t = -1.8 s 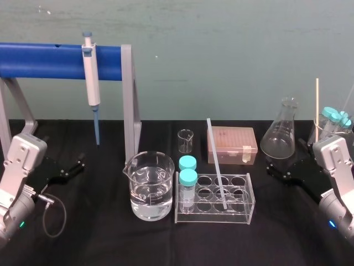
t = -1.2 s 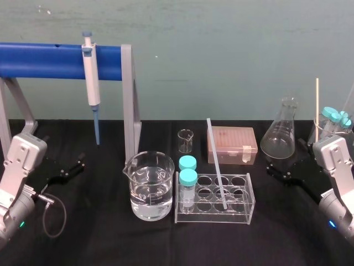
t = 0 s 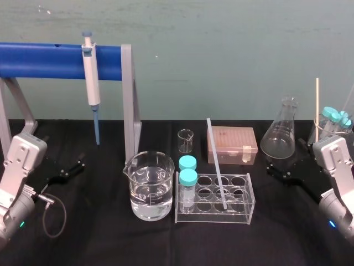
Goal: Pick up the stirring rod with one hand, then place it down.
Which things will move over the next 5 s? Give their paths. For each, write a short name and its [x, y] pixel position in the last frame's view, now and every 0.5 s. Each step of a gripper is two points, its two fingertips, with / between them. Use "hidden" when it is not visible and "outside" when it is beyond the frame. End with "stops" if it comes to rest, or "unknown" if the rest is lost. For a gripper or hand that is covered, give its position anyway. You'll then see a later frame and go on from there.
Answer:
white stirring rod: [217, 163] [217, 163] [217, 163] [217, 163] [217, 163] [217, 163] [217, 163] [219, 163] [219, 159] [219, 151] [232, 129]
robot's right gripper: [266, 157]/[297, 142] [247, 138]/[275, 127] [202, 135]/[227, 125] [189, 139]/[214, 130] [191, 141]/[217, 132] [192, 140]/[216, 132] [198, 138]/[210, 134] [204, 137]/[207, 136] [204, 136]/[207, 135] [202, 125]/[204, 124] [209, 105]/[212, 104]

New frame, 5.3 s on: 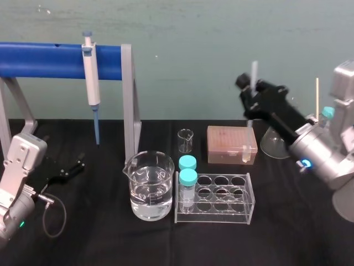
white stirring rod: [251, 108] [272, 101] [282, 99] [280, 102] [279, 104] [277, 107] [276, 108] [275, 108] [274, 109] stops
robot's right gripper: [238, 77]/[241, 76] [274, 65]/[277, 64] [270, 69]/[272, 68] [268, 72]/[271, 71] [265, 74]/[268, 73] [263, 77]/[266, 76] [262, 77]/[265, 76] [261, 78]/[264, 77] [260, 79]/[262, 78] [258, 80]/[261, 79] [257, 81]/[260, 80]

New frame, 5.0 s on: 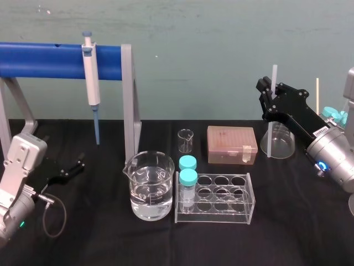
white stirring rod: [272, 111] [272, 111] [269, 112] [261, 118] [242, 126] [226, 135] [220, 141] [221, 147] [222, 153] [223, 157] [224, 159]
robot's right gripper: [257, 81]/[260, 80] [257, 81]/[260, 80] [256, 82]/[258, 81] [248, 88]/[250, 86] [222, 98]/[224, 97] [208, 109]/[210, 107] [203, 114]/[205, 113] [202, 126]/[204, 125] [206, 130]/[208, 129] [209, 130]/[211, 129] [209, 133]/[212, 132]

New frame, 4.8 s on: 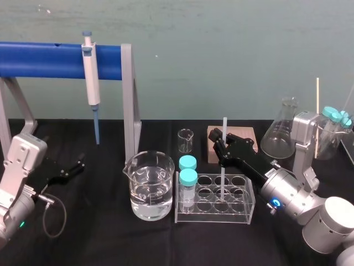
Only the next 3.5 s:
white stirring rod: [223, 158] [224, 159] [217, 160] [213, 163] [210, 166] stops
robot's right gripper: [209, 133]/[211, 132] [209, 133]/[211, 132] [203, 134]/[214, 128] [197, 136]/[219, 126] [197, 137]/[220, 126] [232, 119]/[260, 114] [255, 141]/[284, 139] [255, 140]/[285, 138]

